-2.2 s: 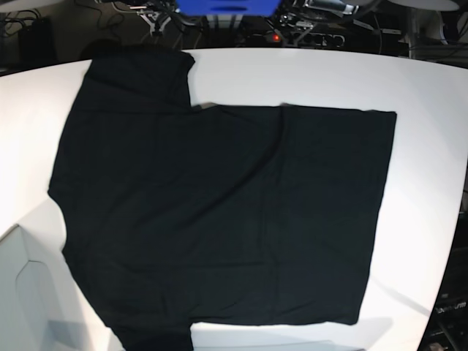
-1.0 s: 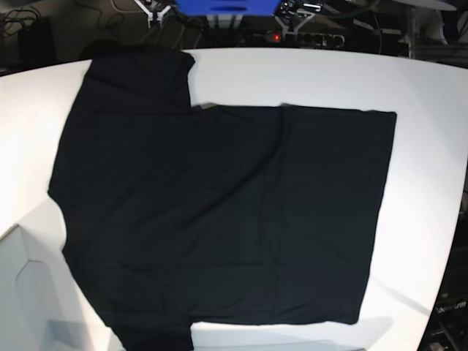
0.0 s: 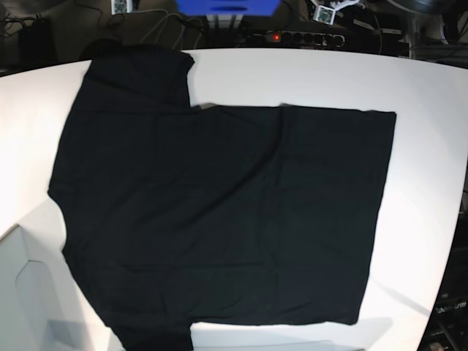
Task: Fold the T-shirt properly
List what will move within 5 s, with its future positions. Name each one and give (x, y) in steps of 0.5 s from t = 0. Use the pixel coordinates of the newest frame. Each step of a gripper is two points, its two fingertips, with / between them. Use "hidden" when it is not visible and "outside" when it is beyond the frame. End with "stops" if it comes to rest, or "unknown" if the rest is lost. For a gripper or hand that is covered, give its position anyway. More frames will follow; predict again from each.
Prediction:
black T-shirt: (209, 200) (209, 200) (209, 200) (209, 200) (209, 200) (210, 199) (212, 196) (213, 195) (215, 194) stops
robot's left gripper: (312, 15)/(312, 15) (335, 50)/(325, 47) (399, 94)/(378, 97) (410, 112)/(389, 121) (394, 117)/(380, 123) (387, 113)/(386, 114) (388, 104)/(387, 104) (387, 103)/(387, 103) (394, 100)/(393, 100) (393, 100)/(393, 100) (402, 102)/(402, 103)
robot's right gripper: (137, 7)/(136, 7) (120, 39)/(106, 41) (122, 63)/(104, 64) (122, 71)/(103, 72) (122, 73)/(103, 74) (100, 78)/(78, 80) (98, 79)/(76, 80) (99, 82)/(77, 84) (111, 80)/(102, 82) (94, 81)/(92, 82) (79, 92)/(78, 92)

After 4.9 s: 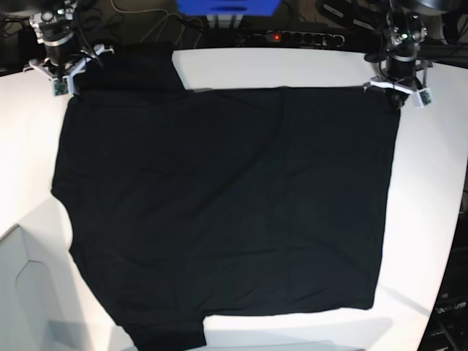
black T-shirt: (215, 192) (217, 192) (218, 204) (220, 229) (217, 233) stops
robot's left gripper: (396, 104)/(395, 104) (405, 102)/(405, 102) (413, 142)/(413, 143) (407, 178)/(406, 178) (403, 195)/(402, 195) (405, 201)/(405, 202) (404, 207)/(403, 207) (404, 206)/(403, 207) (421, 199)/(409, 210) (403, 162)/(393, 172) (400, 163)/(390, 173)
robot's right gripper: (80, 91)/(79, 92) (79, 97)/(78, 97) (75, 143)/(74, 143) (71, 197)/(70, 198) (88, 234)/(87, 234) (91, 247)/(90, 247) (96, 254)/(94, 254) (105, 255)/(104, 255) (115, 250)/(93, 256) (115, 224)/(92, 231) (78, 205)/(56, 207)

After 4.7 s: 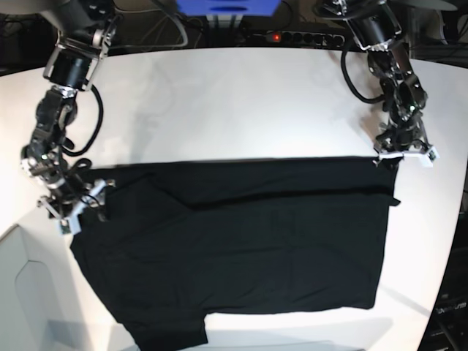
black T-shirt: (217, 236) (217, 236) (217, 236) (217, 236) (216, 225) (217, 244) (216, 253) (217, 246) (213, 233) (207, 199) (206, 168)
robot's left gripper: (401, 158)/(390, 169) (398, 166)/(392, 173) (394, 169)/(393, 170) (393, 167)/(392, 168) (394, 156)/(393, 157) (401, 192)/(400, 194) (406, 200)/(405, 201) (406, 182)/(405, 184) (401, 160)/(400, 161) (390, 129)/(389, 130) (395, 97)/(394, 98)
robot's right gripper: (109, 218)/(85, 224) (75, 196)/(54, 198) (74, 180)/(53, 182) (68, 179)/(64, 179) (62, 160)/(59, 161) (44, 201)/(41, 202) (34, 224)/(31, 224) (35, 237)/(32, 237) (43, 182)/(40, 183) (37, 153)/(33, 153) (42, 106)/(39, 107)

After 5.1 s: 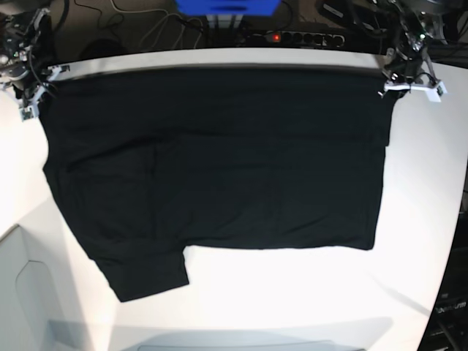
black T-shirt: (206, 163) (207, 155) (208, 153) (208, 152) (208, 152) (208, 152) (208, 152) (208, 152) (207, 152) (208, 150) (208, 137)
robot's left gripper: (399, 95)/(398, 96) (399, 83)/(398, 84) (407, 74)/(393, 86) (426, 112)/(404, 130) (429, 188)/(410, 208) (401, 219)/(376, 233) (386, 223)/(361, 236) (382, 226)/(361, 236) (372, 230)/(371, 230) (387, 232)/(386, 232) (399, 209)/(398, 210)
robot's right gripper: (44, 98)/(41, 99) (43, 91)/(40, 92) (41, 93)/(26, 95) (28, 129)/(12, 129) (72, 226)/(57, 226) (85, 243)/(71, 240) (92, 237)/(78, 235) (91, 234)/(78, 232) (88, 234)/(86, 233) (71, 240)/(70, 240) (61, 210)/(60, 210)

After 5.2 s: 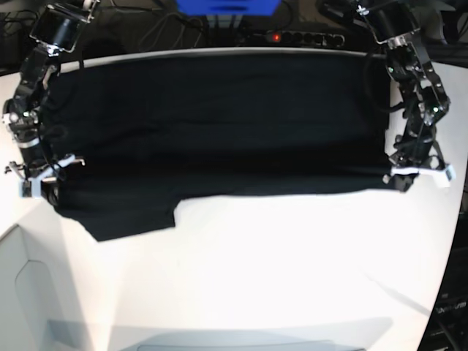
black T-shirt: (208, 132) (207, 116) (207, 115) (207, 114) (207, 114) (207, 115) (207, 115) (207, 115) (208, 113) (210, 111) (209, 109)
robot's left gripper: (403, 190)/(402, 191) (396, 147)/(396, 148) (389, 133)/(389, 134) (389, 131)/(388, 132) (389, 132)/(388, 133) (389, 132)/(388, 133) (389, 133)/(388, 134) (392, 130)/(386, 137) (392, 131)/(386, 138) (396, 136)/(386, 147) (400, 142)/(390, 153)
robot's right gripper: (59, 204)/(57, 204) (54, 167)/(52, 167) (65, 144)/(63, 145) (73, 136)/(60, 138) (64, 163)/(51, 164) (52, 192)/(39, 193) (97, 186)/(77, 192) (101, 188)/(83, 192) (87, 199)/(85, 199) (75, 156)/(73, 156) (53, 112)/(51, 112)

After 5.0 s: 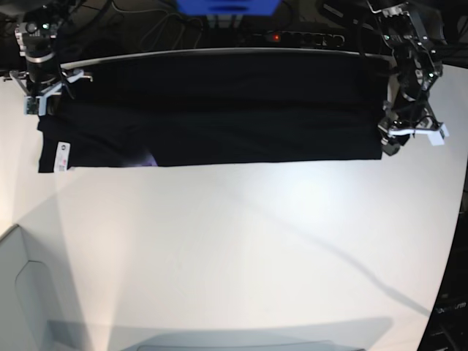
black T-shirt: (210, 109) (205, 108) (205, 108) (205, 108) (205, 112) (206, 113) (208, 115) (214, 119) (218, 125) (203, 129) (179, 132)
robot's left gripper: (400, 143)/(390, 154) (400, 136)/(390, 148) (404, 128)/(392, 138) (404, 116)/(385, 131) (385, 112)/(365, 126) (381, 100)/(361, 113) (377, 99)/(368, 106) (384, 103)/(382, 104) (405, 131)/(403, 133) (324, 139)/(322, 140) (228, 149)/(225, 148)
robot's right gripper: (54, 112)/(52, 112) (51, 104)/(49, 104) (57, 102)/(38, 101) (67, 100)/(48, 99) (80, 106)/(63, 106) (84, 109)/(66, 109) (87, 111)/(69, 111) (88, 114)/(70, 115) (103, 121)/(85, 123) (108, 123)/(90, 124) (108, 124)/(90, 126)

